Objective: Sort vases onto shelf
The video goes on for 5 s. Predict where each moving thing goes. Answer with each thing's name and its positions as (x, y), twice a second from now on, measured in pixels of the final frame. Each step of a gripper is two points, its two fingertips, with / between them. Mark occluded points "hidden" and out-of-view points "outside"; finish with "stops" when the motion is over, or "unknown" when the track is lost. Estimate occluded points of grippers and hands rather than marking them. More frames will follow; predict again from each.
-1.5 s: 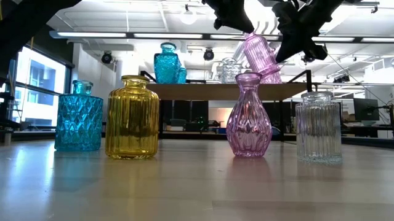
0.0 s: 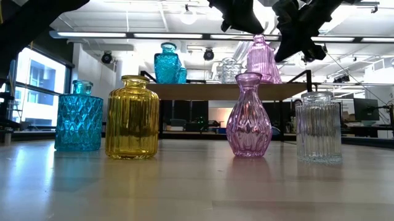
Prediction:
robot's left gripper: (260, 32)/(261, 31) (249, 16)/(250, 14) (233, 10)/(233, 8) outside outside outside outside (86, 2)/outside (86, 1)/outside (86, 3)/outside outside
robot's right gripper: (276, 61)/(276, 61) (288, 52)/(288, 52) (282, 3)/(282, 3) outside outside outside outside outside (240, 24)/(240, 24) (238, 32)/(238, 32) (222, 33)/(222, 33)

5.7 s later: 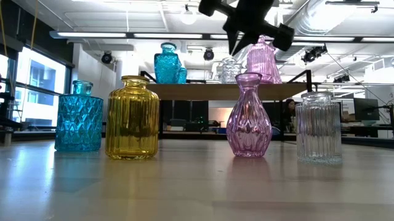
robot's right gripper: (232, 54)/(232, 54) (238, 56)/(238, 56) (242, 59)/(242, 59) (248, 62)/(248, 62) (251, 64)/(251, 64) (253, 68)/(253, 68) (250, 62)/(250, 62) (241, 36)/(241, 36) outside (296, 10)/(296, 10) (265, 32)/(265, 32)

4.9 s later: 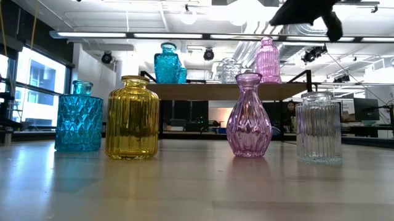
pink ribbed glass bottle: (267, 61) (267, 61) (267, 61) (267, 61) (269, 62) (271, 62) (273, 63) stops
robot's right gripper: (269, 23)/(269, 23) (256, 50)/(256, 50) (253, 55)/(253, 55) (253, 58)/(253, 58) (256, 57)/(256, 57) (259, 55)/(259, 55) (260, 57)/(260, 57) (261, 57)/(261, 57) (261, 50)/(261, 50) (260, 31)/(260, 31) (241, 18)/(241, 18)

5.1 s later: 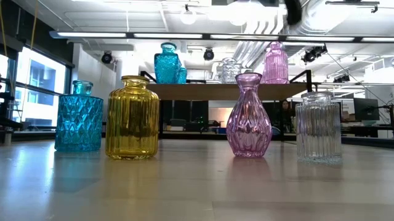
robot's left gripper: outside outside outside outside (289, 19)/(291, 17) (280, 44)/(283, 43) (278, 43)/(281, 42) (275, 49)/(278, 48) stops

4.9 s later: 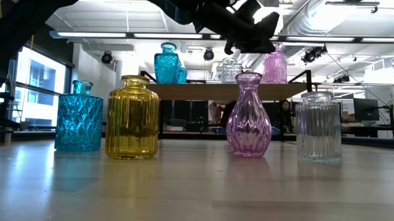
robot's left gripper: (271, 50)/(274, 49) (276, 52)/(279, 51) (275, 54)/(278, 53) (272, 55)/(275, 54) (275, 52)/(278, 51) outside outside outside outside outside outside
robot's right gripper: outside outside outside outside outside outside outside outside outside outside (210, 40)/(222, 47)

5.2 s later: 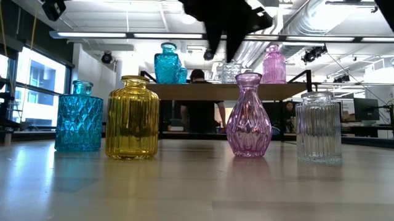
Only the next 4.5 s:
pink pear-shaped glass vase: (249, 117) (249, 117) (249, 117) (249, 117) (249, 117) (248, 117) (247, 117) (250, 117) (253, 117) (258, 116)
robot's right gripper: (217, 54)/(230, 60) (230, 54)/(242, 60) (233, 60)/(245, 64) (230, 62)/(242, 65) (230, 58)/(242, 63) (238, 68)/(248, 72) (236, 78)/(246, 80) (252, 77)/(261, 78) (253, 84)/(261, 84) (257, 84)/(257, 84)

